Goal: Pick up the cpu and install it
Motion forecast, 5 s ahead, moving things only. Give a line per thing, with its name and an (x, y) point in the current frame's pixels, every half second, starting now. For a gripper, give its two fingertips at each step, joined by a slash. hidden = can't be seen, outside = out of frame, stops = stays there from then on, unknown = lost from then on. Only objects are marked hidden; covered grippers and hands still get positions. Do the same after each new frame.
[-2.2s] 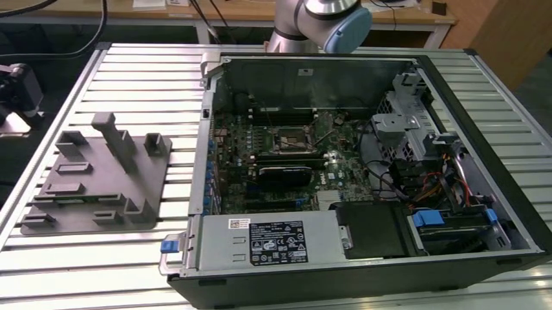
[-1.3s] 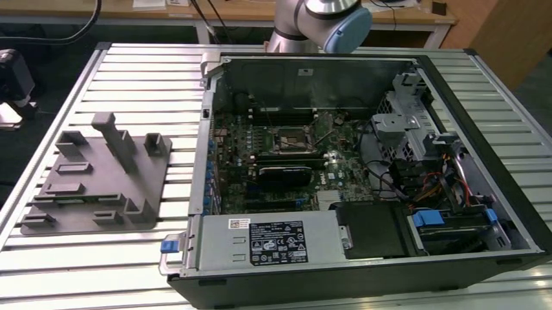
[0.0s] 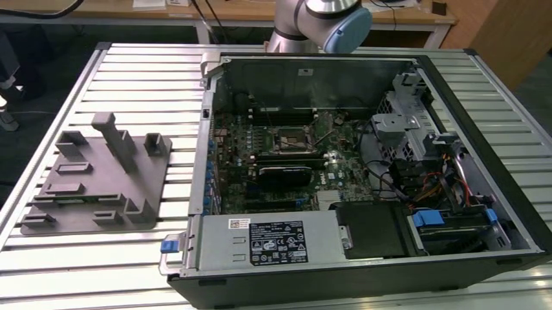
silver square CPU: (0, 101) hidden hidden hidden hidden hidden hidden hidden hidden hidden (7, 79)
gripper: (13, 101)/outside (8, 95)/outside (2, 89)/outside outside outside outside (3, 81)/outside (10, 81)/outside (17, 81)/outside (24, 81)/outside (32, 81)/outside

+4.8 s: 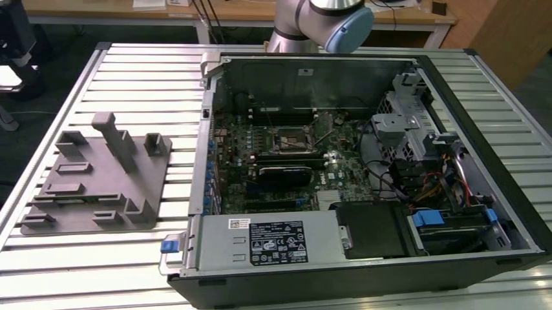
silver square CPU: (3, 78) (13, 79) (22, 79) (31, 79) (39, 79) (48, 79) (59, 79) (71, 78) (83, 77) (95, 77) (105, 77)
gripper: (29, 81)/outside (37, 81)/(1, 81) (46, 81)/(10, 81) (55, 81)/(19, 81) (64, 81)/(28, 81) (73, 81)/(37, 81) (83, 81)/(48, 81) (94, 81)/(58, 81) (104, 81)/(69, 81) (114, 81)/(79, 81) (124, 81)/(89, 81)

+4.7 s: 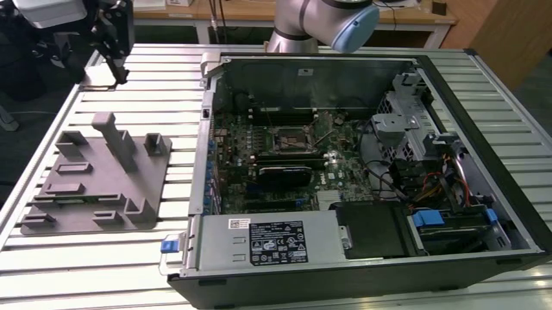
silver square CPU: (99, 77) (108, 77) (117, 77) (126, 77) (135, 77) (145, 77) (154, 77) (164, 77) (174, 77) (184, 77) (195, 78)
gripper: (118, 81)/(83, 81) (128, 81)/(93, 81) (138, 80)/(103, 81) (148, 80)/(113, 81) (157, 80)/(122, 81) (165, 80)/(131, 81) (174, 80)/(139, 81) (182, 80)/(148, 81) (191, 80)/(158, 81) (201, 80)/(168, 81) (210, 80)/(177, 80)

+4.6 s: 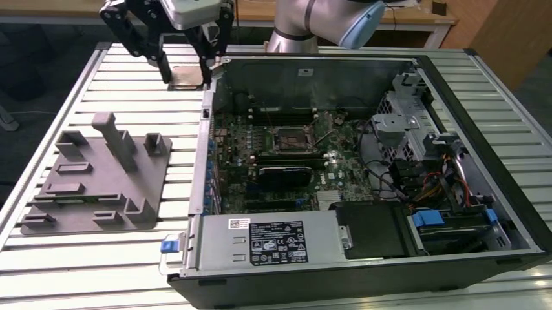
silver square CPU: (186, 77) (197, 79) (207, 80) (217, 81) (228, 82) (236, 84) (242, 87) (249, 89) (255, 90) (262, 92) (272, 95)
gripper: (203, 80)/(170, 81) (212, 80)/(179, 81) (223, 80)/(189, 81) (235, 82)/(202, 82) (244, 84)/(212, 84) (252, 87)/(220, 87) (258, 90)/(227, 89) (264, 92)/(233, 91) (270, 93)/(239, 93) (277, 95)/(247, 95) (285, 97)/(255, 97)

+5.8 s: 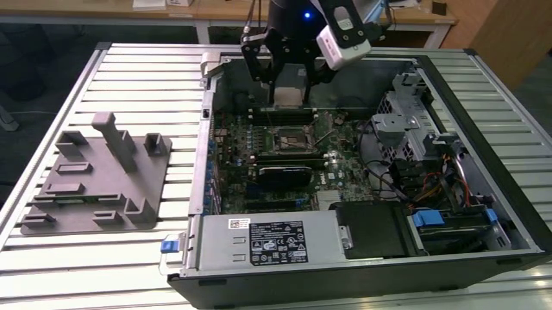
silver square CPU: (288, 98) (292, 101) (297, 103) (301, 105) (302, 106) (303, 107) (303, 109) (303, 111) (303, 114) stops
gripper: (300, 100)/(271, 100) (304, 102)/(276, 101) (307, 103)/(280, 103) (313, 108)/(287, 107) (314, 109)/(289, 108) (313, 108)/(288, 108) (313, 110)/(288, 110) (313, 113)/(289, 112) (313, 115)/(289, 115) (313, 118)/(290, 118) (313, 120)/(290, 120)

